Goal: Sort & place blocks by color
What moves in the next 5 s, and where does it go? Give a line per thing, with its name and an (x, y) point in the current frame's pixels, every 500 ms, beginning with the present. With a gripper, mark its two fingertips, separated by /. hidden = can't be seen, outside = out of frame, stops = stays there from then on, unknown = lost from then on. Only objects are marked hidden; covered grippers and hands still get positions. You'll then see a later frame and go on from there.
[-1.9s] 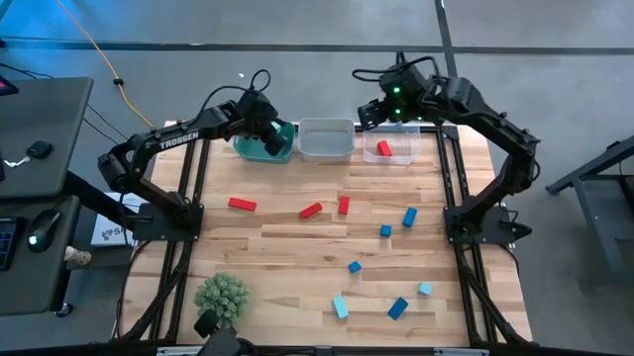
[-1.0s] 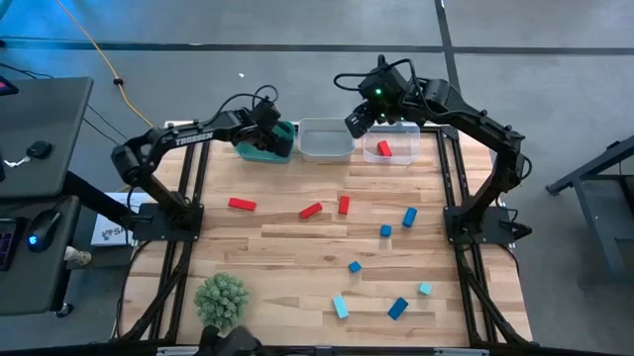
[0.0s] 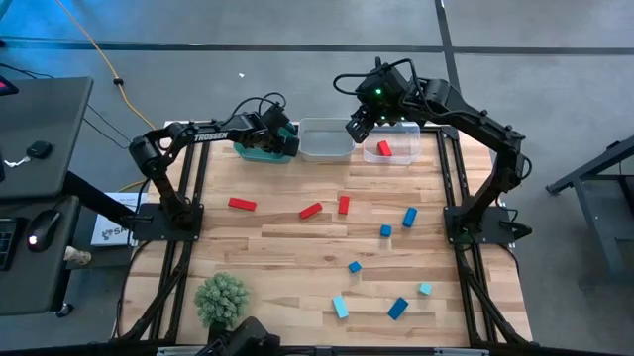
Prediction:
robot's left gripper: (280, 147)/(281, 147) (283, 143)/(288, 145) (286, 135)/(290, 137) (295, 122)/(299, 125) (301, 132)/(304, 136) stops
robot's right gripper: (352, 117)/(360, 109) (350, 124)/(358, 118) (350, 151)/(358, 144) (365, 186)/(374, 180) (369, 212)/(379, 206) (363, 231)/(377, 225) (354, 231)/(367, 223) (372, 224)/(385, 216) (393, 223)/(407, 221) (385, 229)/(399, 230) (382, 227)/(395, 228)

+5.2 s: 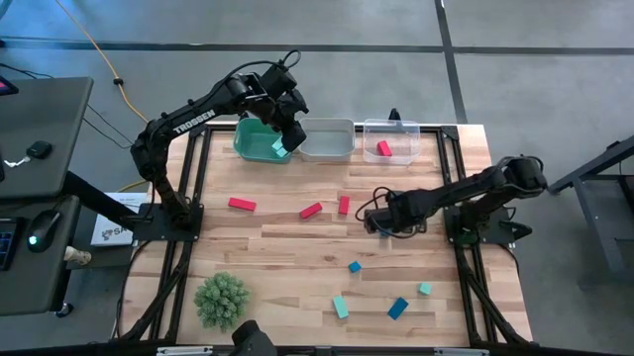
small blue cube: (385, 230) (385, 230) (385, 230) hidden hidden hidden (336, 124) (334, 136) hidden hidden hidden
robot's left gripper: (302, 132)/(304, 136) (302, 132)/(304, 136) (302, 132)/(304, 136) (302, 131)/(304, 136) (298, 126)/(300, 130) (297, 124)/(300, 128) (297, 115)/(301, 119) (297, 113)/(301, 117) (298, 115)/(301, 119) (295, 113)/(298, 117) (289, 107)/(292, 110)
robot's right gripper: (381, 225)/(394, 226) (380, 232)/(394, 232) (382, 232)/(390, 233) (369, 230)/(376, 229) (348, 195)/(354, 193) (338, 148)/(343, 146) (336, 125)/(341, 122) (333, 140)/(337, 137) (335, 144)/(339, 141) (338, 149)/(343, 145) (336, 150)/(343, 146)

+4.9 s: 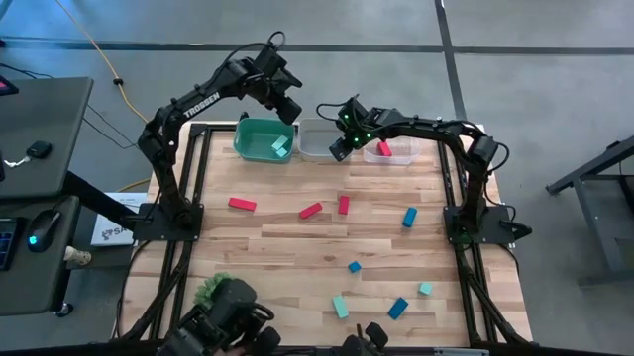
long red block: (311, 211) (311, 211) (311, 211) (311, 211) (311, 211) (311, 211) (311, 211) (311, 211) (314, 207) (318, 201) (324, 193)
robot's left gripper: (289, 107)/(293, 110) (289, 105)/(294, 110) (295, 129)/(300, 135) (300, 171)/(304, 178) (301, 188)/(305, 195) (304, 204)/(308, 212) (305, 206)/(309, 213) (303, 212)/(307, 219) (303, 211)/(305, 214) (305, 215)/(305, 215) (320, 198)/(320, 198)
robot's right gripper: (337, 150)/(342, 145) (335, 147)/(343, 142) (341, 126)/(349, 121) (354, 108)/(363, 102) (356, 110)/(365, 105) (358, 114)/(367, 110) (361, 118)/(371, 113) (362, 117)/(372, 113) (363, 120)/(373, 116) (363, 122)/(372, 118) (355, 134)/(362, 133)

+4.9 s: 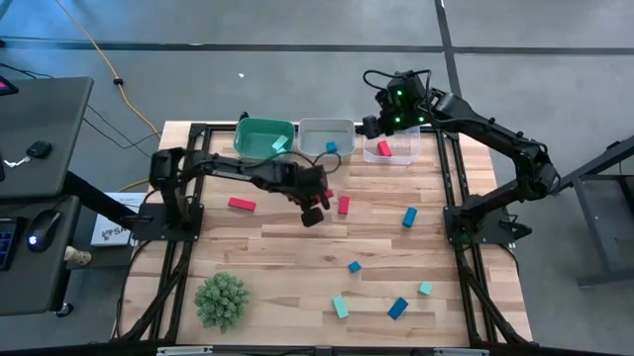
long red block: (322, 197) (332, 177) (342, 159) (345, 151) (346, 144) (355, 140) (364, 135) (387, 113) (388, 120) (384, 137) (381, 148)
robot's left gripper: (316, 202)/(316, 202) (333, 175)/(333, 175) (336, 164)/(336, 164) (341, 154)/(341, 154) (342, 151)/(342, 151) (343, 152)/(343, 153) (341, 146)/(343, 153) (326, 132)/(330, 139) (324, 125)/(328, 132) stops
robot's right gripper: (356, 132)/(364, 130) (351, 143)/(358, 140) (350, 151)/(357, 147) (352, 151)/(360, 147) (352, 147)/(354, 145) (353, 148)/(354, 147) (363, 142)/(364, 141) (389, 116)/(392, 114) (385, 122)/(387, 121) (387, 140)/(389, 140) (379, 145)/(381, 146)

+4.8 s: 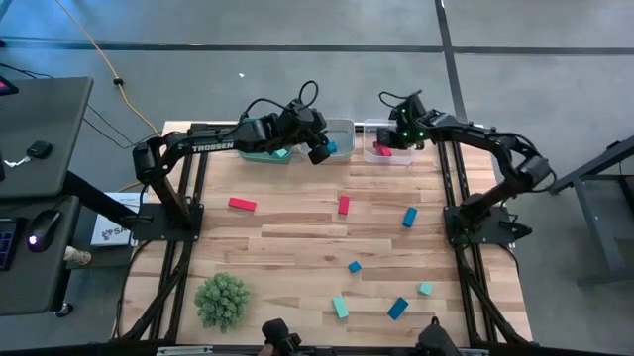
robot's left gripper: (324, 124)/(327, 130) (323, 124)/(327, 130) (323, 124)/(327, 130) (321, 119)/(325, 126) (304, 104)/(308, 111) (282, 114)/(286, 121) (280, 137)/(283, 144) stops
robot's right gripper: (382, 146)/(384, 146) (381, 146)/(383, 146) (380, 145)/(385, 146) (376, 139)/(382, 140) (378, 147)/(385, 145) (383, 172)/(391, 169) (379, 204)/(388, 201) (382, 212)/(395, 213) (401, 216)/(414, 219) (407, 220)/(419, 223) (404, 222)/(415, 225)

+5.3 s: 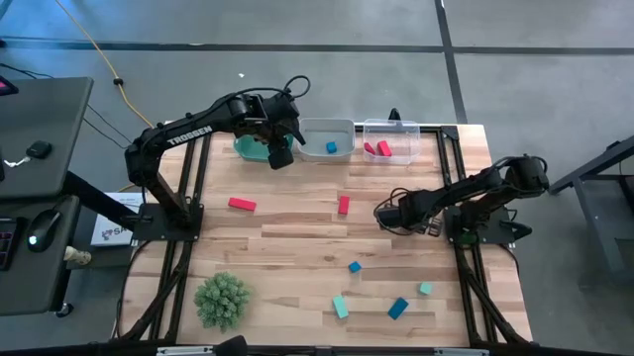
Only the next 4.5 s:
long blue block: hidden hidden hidden (347, 125) (345, 87) (336, 103) (333, 118) (333, 118) (333, 107) (329, 111)
robot's left gripper: (282, 136)/(285, 143) (283, 136)/(286, 142) (291, 143)/(294, 149) (292, 143)/(295, 148) (295, 140)/(299, 146) (299, 137)/(303, 143) (300, 123)/(306, 131) (319, 117)/(325, 126) (328, 105)/(333, 113) (329, 107)/(334, 114)
robot's right gripper: (404, 222)/(413, 225) (395, 219)/(402, 220) (361, 182)/(367, 182) (341, 134)/(346, 133) (337, 97)/(341, 94) (330, 108)/(334, 104) (334, 131)/(337, 127) (330, 129)/(332, 125) (330, 120)/(332, 115) (326, 123)/(327, 119)

